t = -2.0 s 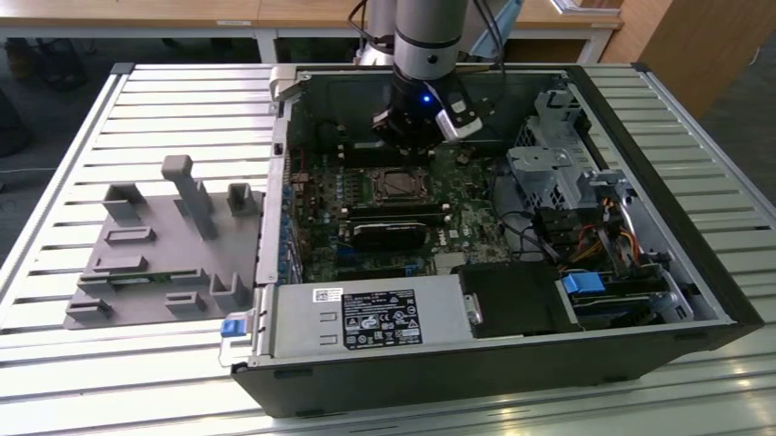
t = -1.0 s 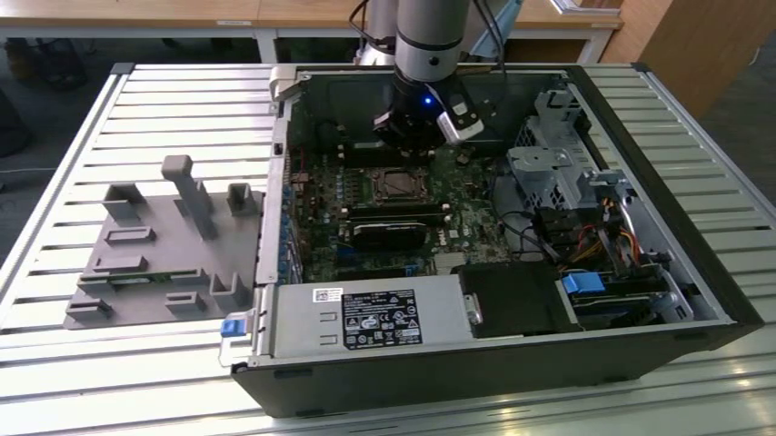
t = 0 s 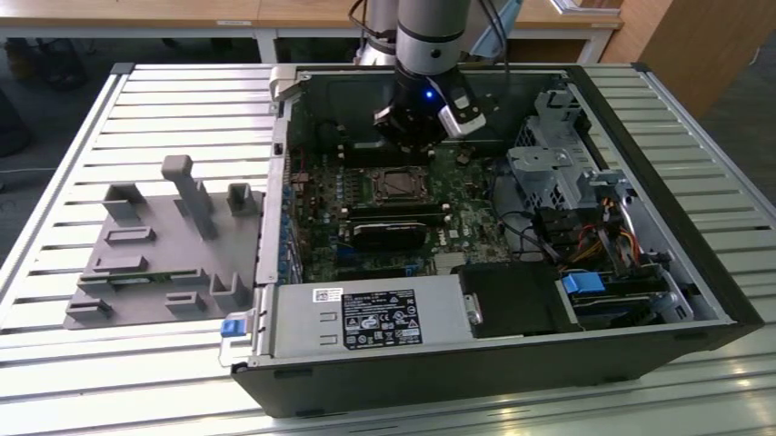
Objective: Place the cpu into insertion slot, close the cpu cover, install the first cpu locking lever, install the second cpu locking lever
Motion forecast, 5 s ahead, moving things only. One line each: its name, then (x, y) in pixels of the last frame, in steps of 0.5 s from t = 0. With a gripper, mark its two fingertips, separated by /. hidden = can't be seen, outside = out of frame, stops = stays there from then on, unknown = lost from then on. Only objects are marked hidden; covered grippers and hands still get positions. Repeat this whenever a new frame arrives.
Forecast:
gripper: (416, 178)/(415, 178) (417, 172)/(416, 172) (417, 174)/(417, 174) (419, 180)/(418, 180) (419, 183)/(418, 183) (420, 188)/(420, 188) (422, 193)/(421, 193) (421, 192)/(421, 192) (422, 195)/(422, 195) (423, 199)/(423, 199) (422, 203)/(422, 203)

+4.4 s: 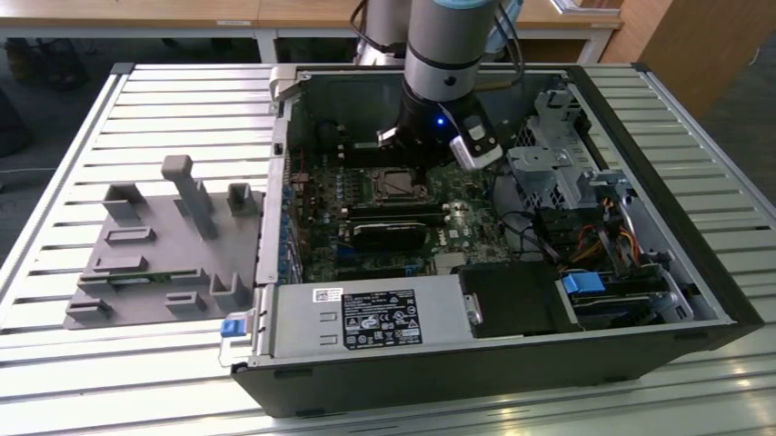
gripper: (423, 198)/(423, 199) (424, 202)/(423, 203) (416, 204)/(415, 204) (412, 208)/(411, 208) (404, 210)/(404, 210) (399, 211)/(398, 211) (398, 214)/(397, 214) (396, 213)/(395, 213) (390, 215)/(389, 215) stops

